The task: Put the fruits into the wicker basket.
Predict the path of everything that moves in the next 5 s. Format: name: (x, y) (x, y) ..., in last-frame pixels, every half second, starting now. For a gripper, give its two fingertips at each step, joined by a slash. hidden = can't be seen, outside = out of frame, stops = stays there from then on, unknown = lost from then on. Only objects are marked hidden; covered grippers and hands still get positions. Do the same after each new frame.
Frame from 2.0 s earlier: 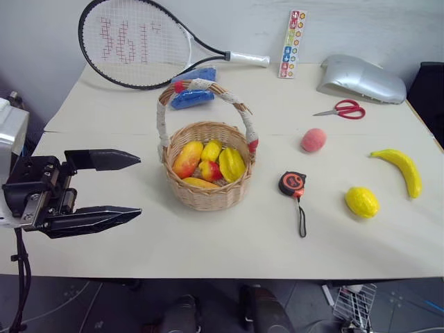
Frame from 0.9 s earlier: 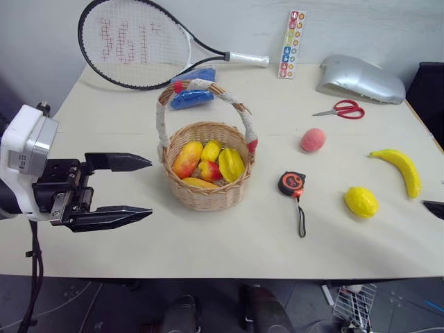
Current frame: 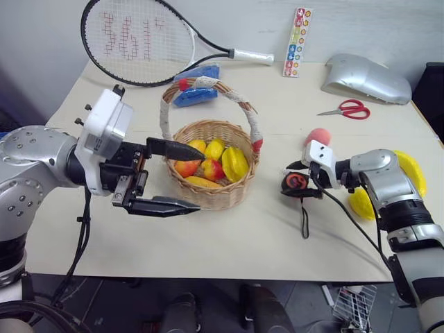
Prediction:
orange and black tape measure: (295, 185) (319, 183) (438, 189) (438, 229) (436, 229) (439, 231) (437, 231) stops
yellow lemon: (365, 204) (364, 203) (372, 207) (363, 201) (361, 200) (365, 202) (365, 200) (366, 199) (373, 198) (339, 180) (295, 160)
yellow banana: (409, 168) (408, 168) (416, 173) (404, 165) (403, 165) (407, 166) (406, 166) (406, 168) (407, 168) (401, 166) (403, 166)
left gripper: (205, 157)/(201, 207) (208, 150)/(205, 199) (220, 133)/(221, 180) (237, 135)/(236, 182) (232, 132)/(229, 176) (228, 134)/(227, 180) (229, 135)/(228, 182) (225, 131)/(225, 180) (223, 128)/(224, 176) (206, 131)/(209, 176) (182, 136)/(189, 179)
right gripper: (286, 167)/(280, 192) (291, 171)/(285, 194) outside outside (443, 161)/(425, 176) (385, 180)/(365, 198) (373, 189)/(355, 200) (367, 188)/(363, 191) (384, 191)/(361, 205) (341, 170)/(324, 190) (292, 149)/(278, 173)

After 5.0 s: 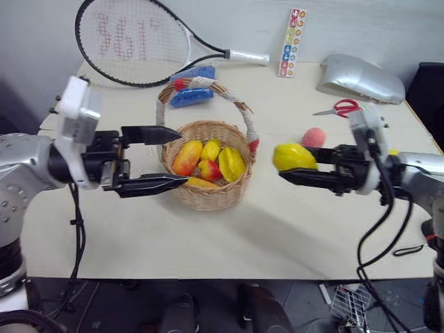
orange and black tape measure: (435, 231) (433, 228) (432, 226) hidden (432, 223) (430, 222) hidden (435, 228) hidden hidden hidden
yellow lemon: (295, 160) (268, 165) (240, 170) (217, 174) (219, 175) (218, 175) (220, 174) stops
pink peach: (313, 139) (311, 138) (309, 136) (307, 135) (307, 136) (298, 147) (271, 165) (206, 151) (188, 166) (186, 166) (184, 166)
left gripper: (182, 136)/(189, 179) (193, 127)/(199, 173) (204, 119)/(210, 168) (215, 114)/(219, 164) (212, 115)/(216, 166) (201, 115)/(207, 165) (180, 119)/(189, 166) (182, 122)/(189, 168) (186, 119)/(193, 166) (192, 122)/(199, 169) (198, 124)/(205, 172)
right gripper: (292, 149)/(278, 173) (305, 144)/(288, 164) (319, 139)/(298, 155) (331, 131)/(306, 141) (318, 120)/(297, 126) (301, 138)/(286, 151) (272, 155)/(258, 174) (224, 145)/(208, 159) (283, 163)/(267, 178) (333, 165)/(316, 179) (383, 167)/(365, 179)

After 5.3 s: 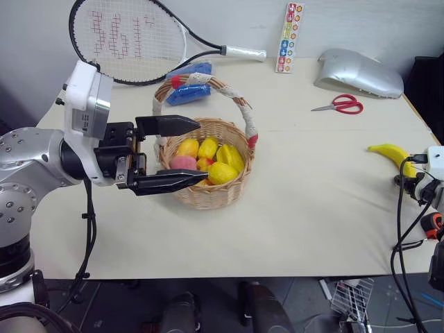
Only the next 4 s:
yellow lemon: (223, 173) (219, 174) (221, 174) (223, 172) (222, 172) (222, 170) (252, 166) (326, 157) (359, 157)
pink peach: (183, 166) (180, 168) (181, 168) (184, 166) (186, 166) (186, 165) (221, 157) (303, 138) (339, 133)
yellow banana: (401, 162) (358, 175) (262, 165) (206, 150) (205, 147) (204, 146) (236, 142) (319, 136) (355, 135)
wicker basket: (206, 153) (202, 154) (204, 153) (206, 151) (206, 151) (204, 151) (237, 146) (319, 137) (356, 135)
left gripper: (201, 126)/(209, 174) (186, 125)/(195, 172) (176, 122)/(184, 168) (174, 118)/(181, 165) (174, 115)/(181, 162) (173, 114)/(181, 158) (176, 113)/(183, 157) (184, 114)/(191, 157) (186, 112)/(194, 153)
right gripper: (413, 169)/(395, 179) (370, 181)/(361, 190) (279, 171)/(271, 181) (224, 147)/(212, 160) (229, 138)/(216, 150) (242, 134)/(230, 142) (279, 132)/(272, 136) (366, 132)/(359, 135) (415, 139)/(395, 142)

